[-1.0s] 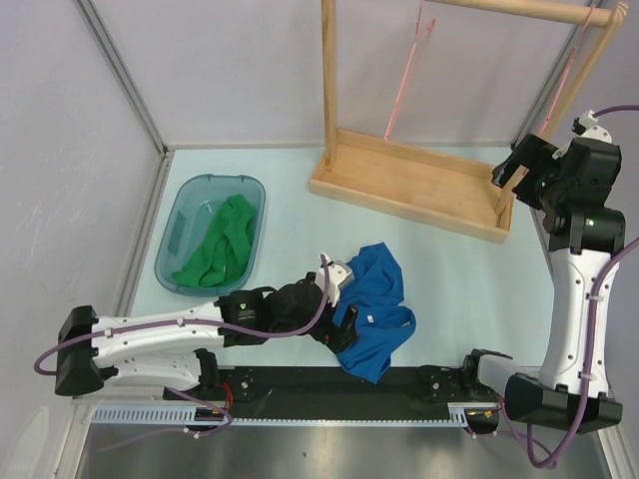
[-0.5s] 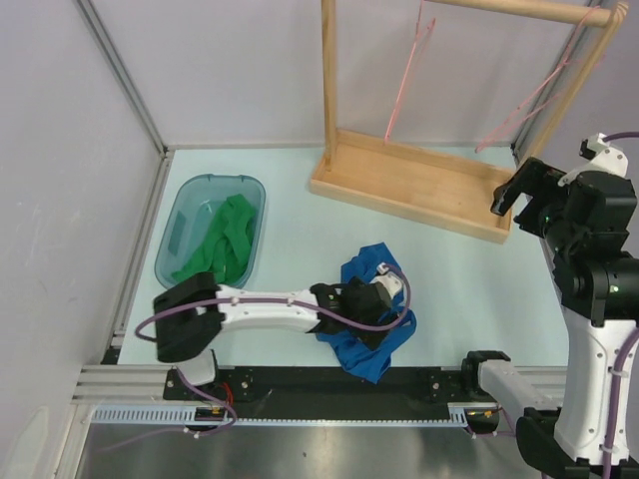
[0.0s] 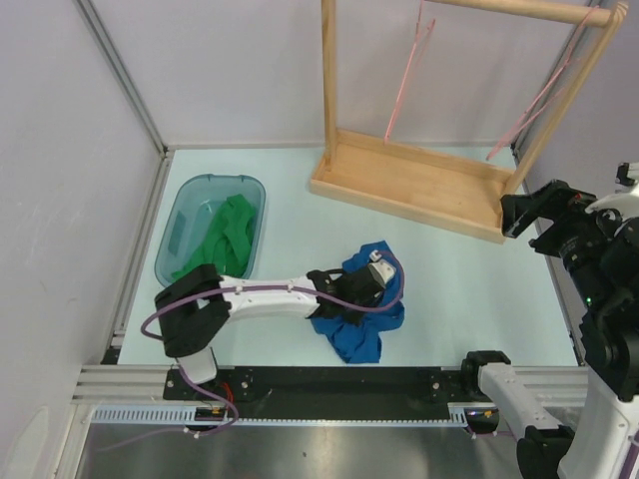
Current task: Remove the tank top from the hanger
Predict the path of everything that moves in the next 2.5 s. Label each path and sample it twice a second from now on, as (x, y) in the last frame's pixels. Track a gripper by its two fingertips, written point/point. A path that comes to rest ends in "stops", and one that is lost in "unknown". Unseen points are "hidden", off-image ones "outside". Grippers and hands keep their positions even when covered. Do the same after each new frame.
blue tank top: (361, 304) (286, 218) (220, 228) (218, 242) stops
pink wire hanger: (541, 97) (545, 98) (555, 97) stops
robot's left gripper: (358, 312)/(358, 312) (270, 199)/(270, 199) (212, 218)/(212, 218) (181, 223)/(214, 210) (267, 218)/(301, 223) (289, 299)/(312, 308)
robot's right gripper: (507, 194)/(553, 207) (510, 196)/(557, 204) (501, 198)/(547, 202) (477, 209)/(517, 213) (431, 234)/(464, 238) (385, 314)/(414, 313)

